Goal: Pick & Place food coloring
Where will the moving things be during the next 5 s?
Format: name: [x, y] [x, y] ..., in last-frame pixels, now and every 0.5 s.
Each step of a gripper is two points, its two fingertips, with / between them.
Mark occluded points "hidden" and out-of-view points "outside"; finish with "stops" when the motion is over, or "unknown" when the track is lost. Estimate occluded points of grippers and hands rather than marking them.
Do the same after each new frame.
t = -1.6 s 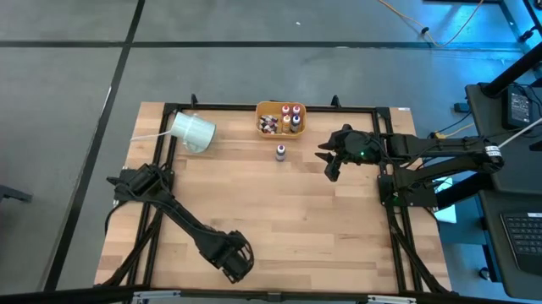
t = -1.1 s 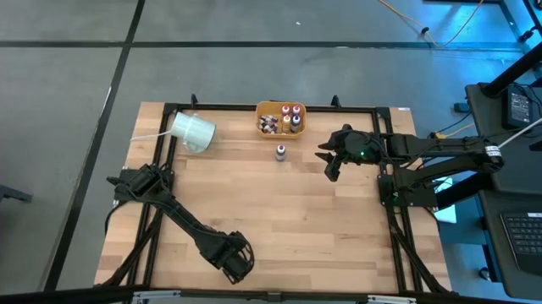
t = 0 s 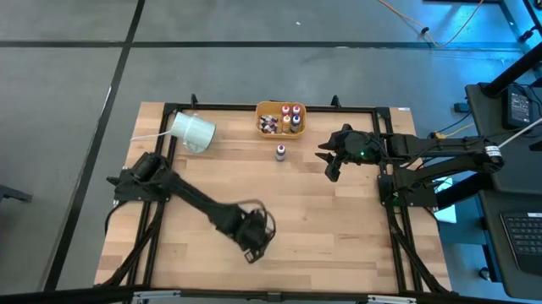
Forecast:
small dark food coloring vial: hidden hidden [279, 142] [275, 131] [274, 129] [274, 129] [274, 130] [274, 130] [274, 130] [274, 130] hidden
robot's left gripper: [247, 239]/[249, 242] [263, 178]/[265, 181] [271, 121]/[273, 123] [270, 119]/[273, 121] [269, 121]/[272, 123] [269, 121]/[272, 124] [269, 108]/[275, 112] [260, 104]/[264, 111] [246, 125]/[250, 131] [246, 129]/[249, 135] [246, 129]/[249, 135]
robot's right gripper: [315, 154]/[319, 147] [318, 155]/[321, 148] [319, 151]/[322, 145] [322, 144]/[327, 138] [323, 141]/[327, 136] [323, 142]/[327, 136] [322, 142]/[327, 136] [312, 146]/[318, 135] [290, 151]/[295, 136] [280, 155]/[281, 142] [281, 153]/[281, 142]

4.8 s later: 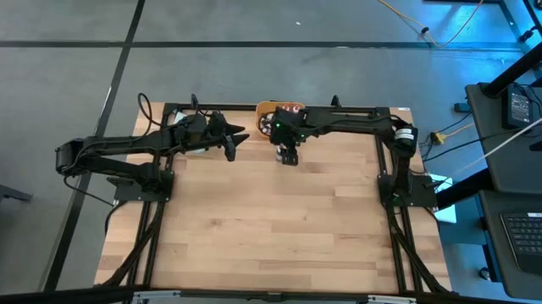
robot's right gripper: [281, 153]/[282, 141] [280, 153]/[280, 142] [280, 154]/[280, 145] [280, 151]/[281, 145] [281, 125]/[283, 119] [291, 123]/[292, 118] [287, 124]/[289, 118] [291, 122]/[293, 116] [291, 128]/[293, 122] [290, 128]/[293, 121] [289, 124]/[293, 114]

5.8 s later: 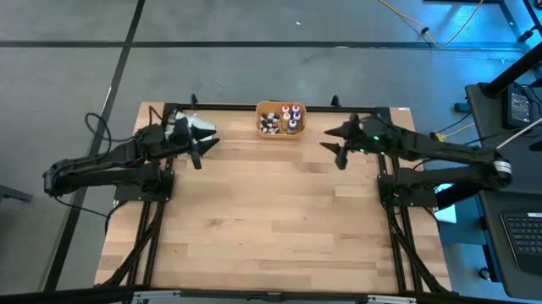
robot's left gripper: [218, 131]/[220, 138] [213, 140]/[215, 146] [203, 137]/[205, 143] [210, 142]/[212, 148] stops
robot's right gripper: [319, 142]/[323, 132] [331, 152]/[334, 142] [338, 155]/[340, 145] [343, 156]/[344, 146] [341, 155]/[343, 145] stops

